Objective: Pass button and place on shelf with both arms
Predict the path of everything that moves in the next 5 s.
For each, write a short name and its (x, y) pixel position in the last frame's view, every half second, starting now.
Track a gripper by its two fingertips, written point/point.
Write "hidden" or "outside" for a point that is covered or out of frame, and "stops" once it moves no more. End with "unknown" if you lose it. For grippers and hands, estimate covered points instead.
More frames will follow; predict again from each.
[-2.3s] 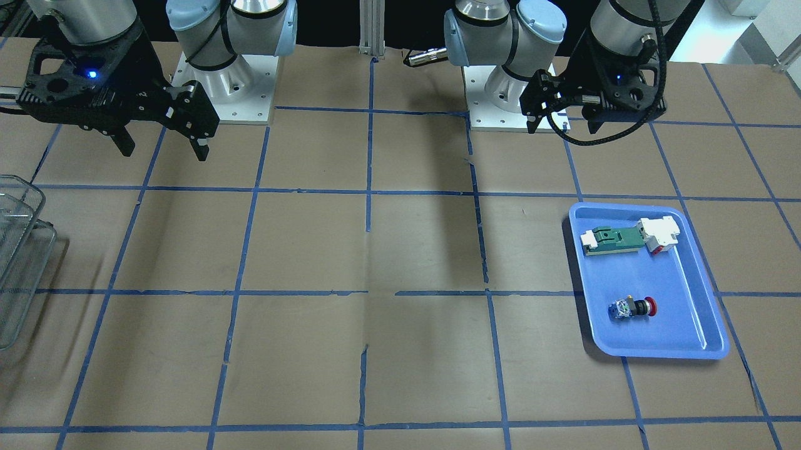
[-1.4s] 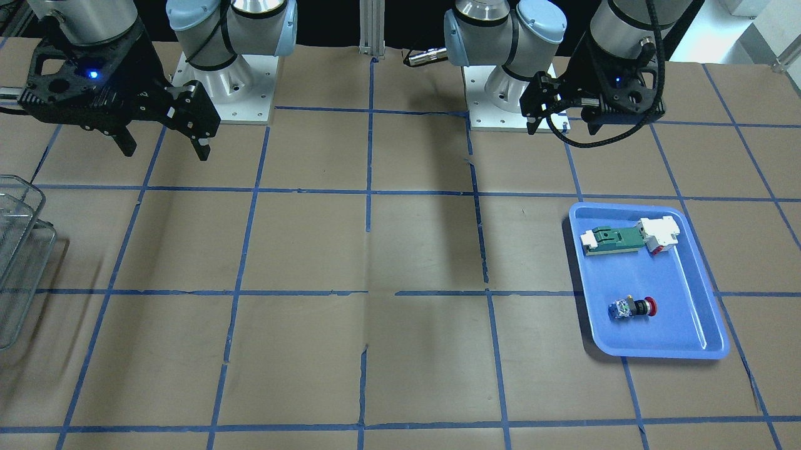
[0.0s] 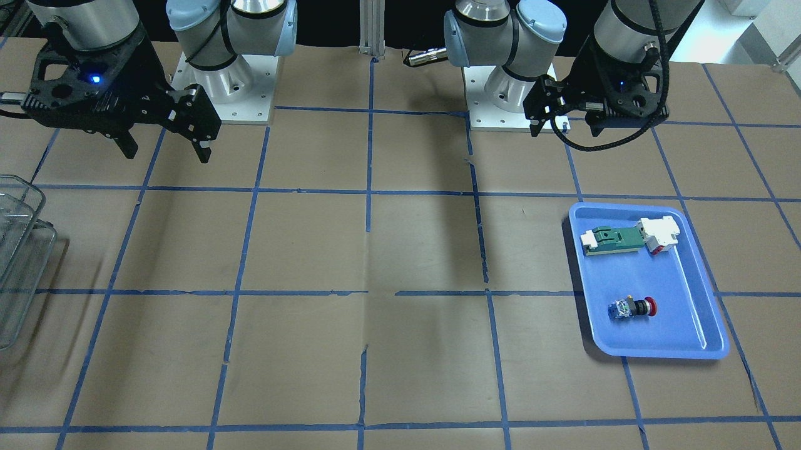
robot's left gripper: (589, 133)/(534, 133) (588, 134)/(533, 134) (594, 141)/(540, 142) (644, 179)/(594, 189) (708, 215)/(669, 235) (746, 242)/(725, 275) (720, 264)/(718, 304) (705, 283)/(714, 326) (671, 290)/(686, 334) (646, 287)/(660, 329) (641, 288)/(654, 328)
robot's right gripper: (201, 156)/(134, 151) (201, 156)/(133, 151) (201, 157)/(133, 152) (201, 158)/(133, 153) (201, 159)/(134, 154) (199, 159)/(131, 154) (199, 159)/(131, 155) (215, 150)/(146, 156) (234, 129)/(168, 153) (244, 122)/(193, 163) (268, 130)/(233, 177)

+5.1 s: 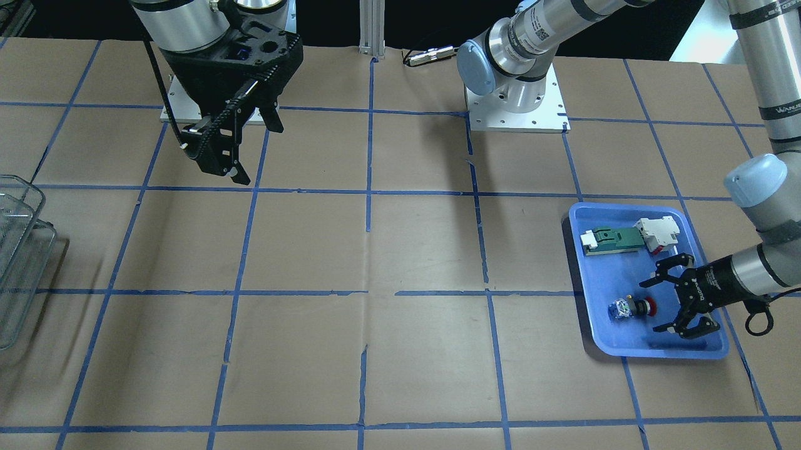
red push button: (633, 307) (633, 307) (631, 305) (625, 298) (586, 278) (500, 240) (414, 202) (371, 182) (350, 171) (339, 163) (339, 160)
robot's left gripper: (640, 288)/(653, 328) (636, 295)/(644, 323) (637, 296)/(643, 314) (647, 289)/(653, 309) (592, 277)/(597, 299) (490, 246)/(494, 270) (411, 194)/(412, 218) (379, 155)/(379, 179) (359, 151)/(359, 175) (351, 148)/(351, 171) (350, 144)/(350, 167)
robot's right gripper: (274, 131)/(241, 178) (284, 133)/(256, 181) (280, 132)/(265, 182) (287, 130)/(272, 181) (287, 139)/(278, 190) (292, 139)/(288, 192) (299, 138)/(296, 192) (301, 135)/(298, 189) (314, 130)/(309, 185) (321, 130)/(316, 184) (324, 147)/(321, 180)

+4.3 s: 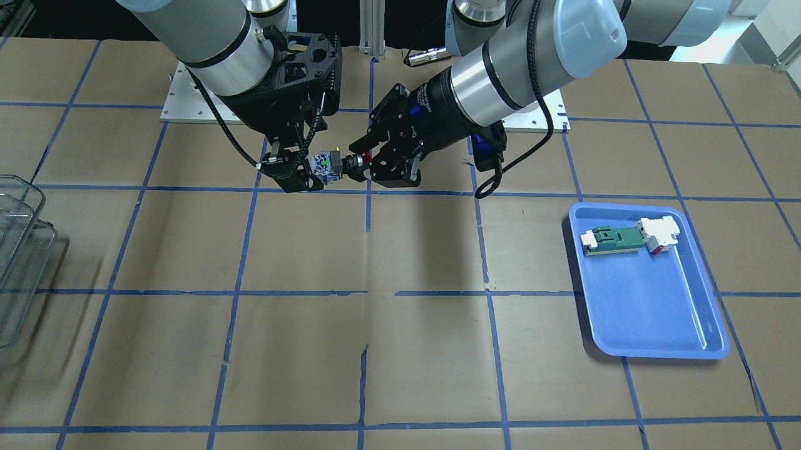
red push button: (339, 165) (339, 161) (339, 158) (340, 156) (333, 154) (251, 149) (110, 141) hidden hidden hidden hidden
robot's left gripper: (353, 152)/(353, 175) (350, 145)/(350, 168) (350, 143)/(350, 166) (350, 135)/(352, 165) (374, 127)/(376, 181) (488, 172)/(479, 215) (574, 165)/(534, 189) (593, 148)/(543, 160) (593, 126)/(538, 129) (589, 118)/(534, 117) (586, 117)/(531, 115)
robot's right gripper: (320, 129)/(315, 184) (322, 134)/(317, 186) (324, 154)/(322, 177) (324, 155)/(323, 178) (321, 154)/(319, 177) (243, 148)/(239, 171) (98, 138)/(88, 162) outside outside outside outside

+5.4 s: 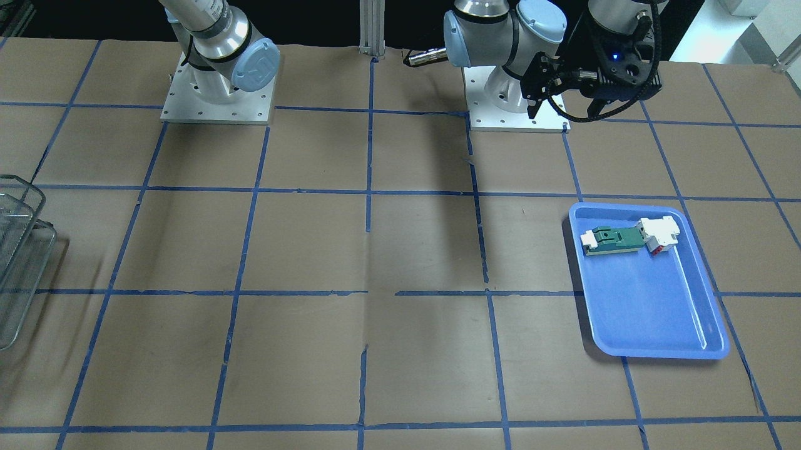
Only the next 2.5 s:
robot's right gripper: outside outside (136, 167)/(73, 206) (194, 125)/(123, 142) (189, 127)/(120, 130) (183, 146)/(116, 137)

